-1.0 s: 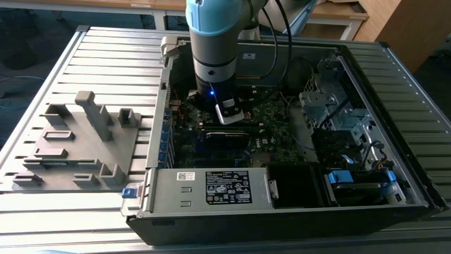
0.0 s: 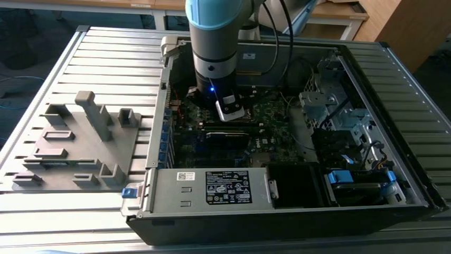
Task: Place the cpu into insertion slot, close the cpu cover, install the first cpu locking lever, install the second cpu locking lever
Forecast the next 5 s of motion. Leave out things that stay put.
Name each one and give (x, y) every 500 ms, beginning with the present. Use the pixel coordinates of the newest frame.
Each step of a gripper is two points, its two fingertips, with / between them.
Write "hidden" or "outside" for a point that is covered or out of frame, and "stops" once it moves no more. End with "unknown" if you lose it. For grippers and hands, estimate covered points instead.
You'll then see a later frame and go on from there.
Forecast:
metal cpu socket cover: hidden hidden hidden hidden (222, 108) (225, 108) (228, 108) (230, 109) stops
gripper: (220, 119)/(220, 119) (220, 117)/(220, 117) (220, 117)/(220, 117) (221, 117)/(221, 117) (225, 116)/(225, 116) (228, 116)/(228, 116) (231, 116)/(231, 116) (233, 114)/(232, 114) (233, 112)/(233, 112) (234, 110)/(233, 110) (236, 109)/(235, 109)

